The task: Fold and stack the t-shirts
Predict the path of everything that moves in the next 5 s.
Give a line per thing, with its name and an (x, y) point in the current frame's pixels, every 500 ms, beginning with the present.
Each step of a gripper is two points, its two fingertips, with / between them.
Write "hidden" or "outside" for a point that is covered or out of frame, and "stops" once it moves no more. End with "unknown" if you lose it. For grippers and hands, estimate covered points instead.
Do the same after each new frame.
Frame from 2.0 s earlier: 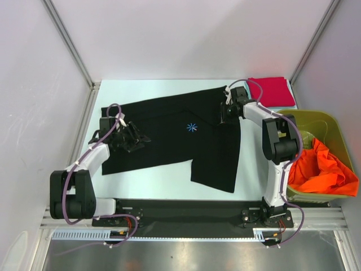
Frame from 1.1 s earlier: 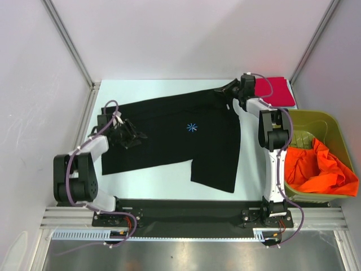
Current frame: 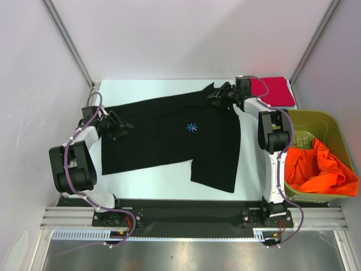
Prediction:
robot's left gripper: (127, 132)/(131, 126) (107, 127)/(111, 120) (105, 127)/(108, 121) (106, 125)/(108, 119) (105, 125)/(108, 118) (104, 125)/(107, 118) (104, 126)/(106, 119) (102, 124)/(105, 117) (136, 125)/(138, 120) (185, 127)/(189, 123) (191, 133)/(196, 129)
robot's right gripper: (209, 97)/(213, 103) (206, 103)/(209, 108) (205, 104)/(206, 107) (203, 105)/(203, 105) (200, 116)/(200, 116) (202, 119)/(202, 119) (200, 125)/(200, 125) (199, 125)/(207, 132) (225, 108)/(231, 110) (219, 110)/(227, 112) (218, 112)/(225, 114)

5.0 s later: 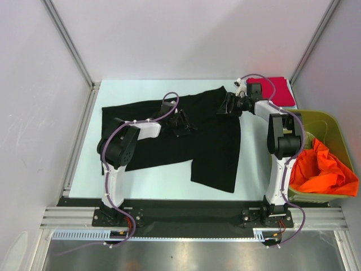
robot's left gripper: (191, 132)/(196, 128) (195, 129)/(195, 129) (194, 127)/(194, 127) (194, 129)/(194, 129) (183, 134)/(189, 130) (135, 116)/(141, 110) (111, 112)/(116, 106) (101, 114)/(107, 106) (103, 111)/(106, 107) (104, 108)/(104, 108) (101, 108)/(104, 102)
robot's right gripper: (218, 112)/(225, 114) (219, 112)/(220, 112) (224, 114)/(224, 114) (223, 118)/(223, 118) (226, 119)/(234, 123) (223, 87)/(231, 91) (219, 87)/(224, 91) (219, 88)/(222, 90) (219, 88)/(221, 89) (224, 87)/(224, 87) (225, 85)/(227, 87)

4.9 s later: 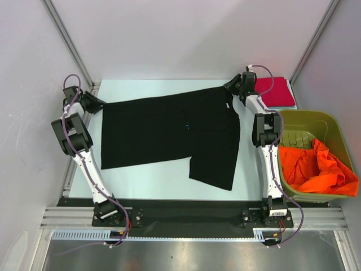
robot's left gripper: (102, 108)/(105, 103) (94, 132)/(101, 123) (104, 167)/(109, 159) (96, 167)/(101, 161) (99, 169)/(103, 164) (101, 167)/(102, 165) (102, 165)/(102, 165) (105, 164)/(105, 164) (106, 164)/(106, 164) (106, 169)/(106, 169) (100, 160)/(100, 160)
robot's right gripper: (225, 85)/(226, 87) (238, 77)/(247, 84) (215, 121)/(228, 124) (221, 146)/(234, 149) (224, 155)/(237, 158) (229, 161)/(242, 164) (234, 171)/(243, 176) (230, 172)/(238, 175) (234, 170)/(234, 170) (240, 162)/(240, 162) (234, 141)/(234, 141)

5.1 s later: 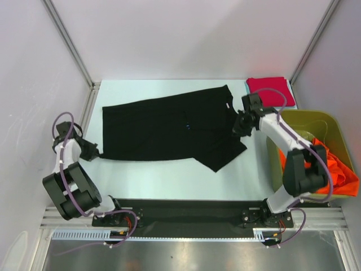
black t-shirt: (177, 129) (173, 118) (172, 116) stops
robot's left gripper: (98, 155)/(98, 155) (101, 138)/(101, 138) (106, 134)/(106, 134) (103, 125)/(103, 125) (103, 124)/(103, 124) (103, 124)/(104, 122) (98, 138)/(106, 128) (100, 149)/(107, 137) (102, 142)/(105, 136) (104, 140)/(104, 140) (102, 145)/(102, 145)
robot's right gripper: (233, 135)/(233, 135) (230, 103)/(230, 103) (230, 94)/(230, 94) (227, 95)/(227, 95) (225, 94)/(225, 94) (224, 93)/(224, 93) (233, 92)/(241, 98) (232, 117)/(241, 124) (231, 115)/(238, 123) (232, 123)/(240, 130) (236, 121)/(236, 121)

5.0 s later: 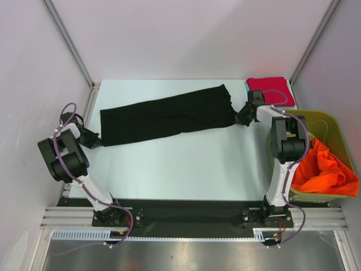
black t-shirt: (170, 116) (171, 117) (180, 127) (190, 137) (194, 139) stops
robot's left gripper: (102, 145)/(102, 145) (126, 156)/(126, 156) (151, 183)/(151, 183) (192, 198)/(192, 198) (207, 191)/(220, 194) (161, 137)/(172, 134) (155, 171)/(165, 167) (158, 183)/(167, 179) (158, 189)/(167, 188) (159, 188)/(166, 187) (161, 190)/(168, 189)
robot's right gripper: (236, 122)/(236, 122) (234, 100)/(234, 100) (232, 92)/(232, 92) (222, 86)/(222, 86) (222, 82)/(225, 85) (225, 85)/(230, 88) (215, 95)/(223, 99) (215, 150)/(227, 152) (210, 187)/(221, 188) (209, 196)/(216, 197) (209, 196)/(217, 197)

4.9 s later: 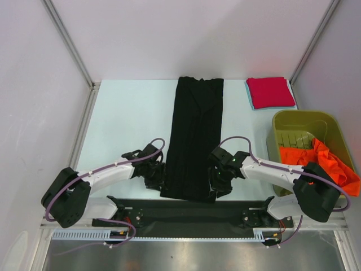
robot's left gripper: (160, 189)/(167, 188) (164, 191)/(168, 190) (166, 191)/(166, 191) (166, 198)/(166, 198) (160, 202)/(166, 200) (179, 163)/(182, 162) (178, 138)/(180, 137) (180, 135)/(182, 134) (180, 136)/(182, 135) (179, 137)/(181, 136) (178, 139)/(180, 138)
robot's right gripper: (209, 196)/(216, 197) (210, 196)/(216, 197) (219, 197)/(219, 197) (221, 202)/(221, 202) (221, 205)/(226, 206) (218, 138)/(218, 138) (206, 121)/(206, 121) (203, 121)/(203, 121) (204, 121)/(204, 121) (200, 123)/(200, 123) (197, 122)/(198, 123)

